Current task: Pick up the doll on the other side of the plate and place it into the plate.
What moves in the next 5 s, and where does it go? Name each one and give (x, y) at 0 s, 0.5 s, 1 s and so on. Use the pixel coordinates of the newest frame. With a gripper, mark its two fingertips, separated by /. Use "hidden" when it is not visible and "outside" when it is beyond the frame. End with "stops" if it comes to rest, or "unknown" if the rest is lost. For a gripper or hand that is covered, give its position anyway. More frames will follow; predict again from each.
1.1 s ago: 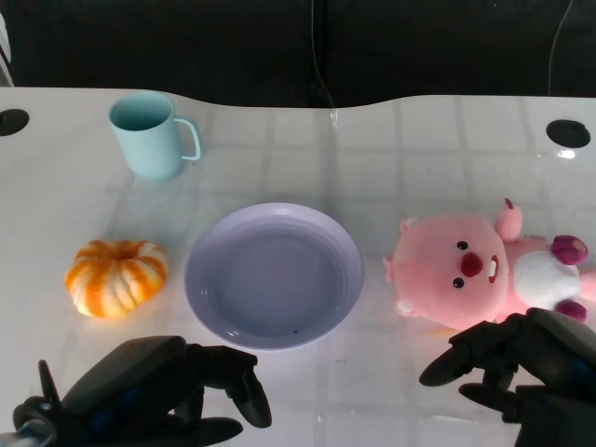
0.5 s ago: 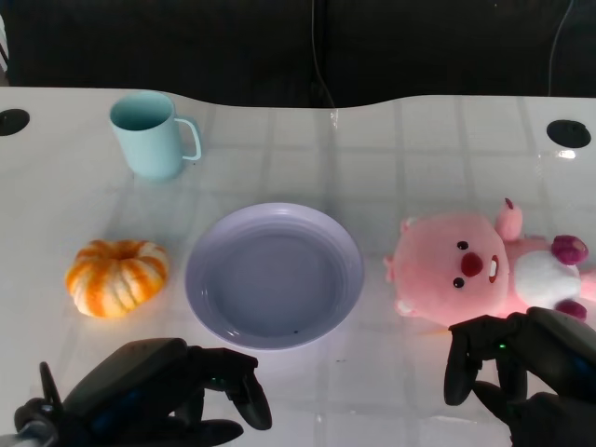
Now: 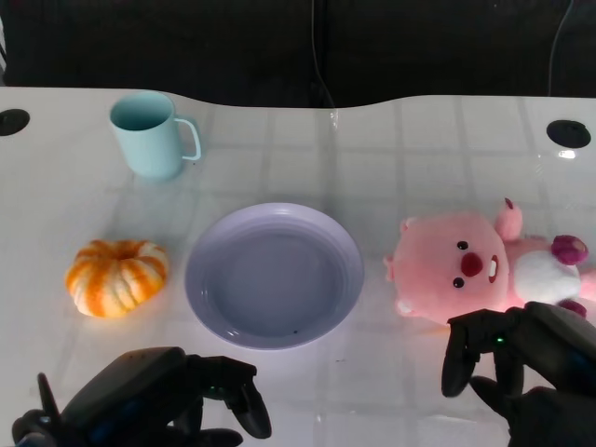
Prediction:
pink plush doll: (494, 274) (494, 274) (494, 274) (494, 274) (493, 263) (488, 254) (484, 254) (468, 209) (395, 216) (292, 232) (260, 242)
left gripper: (240, 438)/(265, 435) (239, 438)/(264, 434) (240, 439)/(265, 435) (244, 441)/(269, 438) (245, 445)/(273, 445) (245, 445)/(274, 445) (248, 445)/(274, 445) (237, 445)/(266, 445) (245, 445)/(274, 445) (245, 445)/(274, 445) (250, 445)/(279, 445)
right gripper: (471, 381)/(450, 393) (493, 341)/(481, 281) (509, 314)/(504, 217) (514, 308)/(518, 225) (518, 293)/(519, 233) (512, 281)/(512, 229) (510, 278)/(506, 230) (495, 237)/(486, 176) (427, 235)/(409, 176) (329, 240)/(306, 190) (305, 263)/(280, 198)

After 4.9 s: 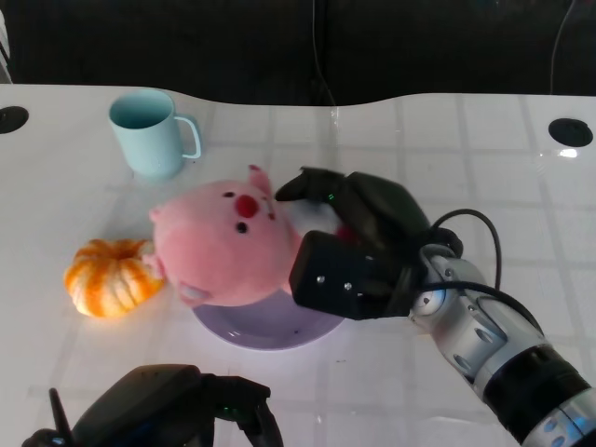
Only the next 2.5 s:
pink plush doll: (262, 238) (256, 256) stops
right gripper: (302, 256)/(277, 196) (320, 292)/(291, 209) (359, 298)/(326, 212) (415, 329)/(387, 282) (466, 366)/(441, 369) (480, 375)/(458, 384)

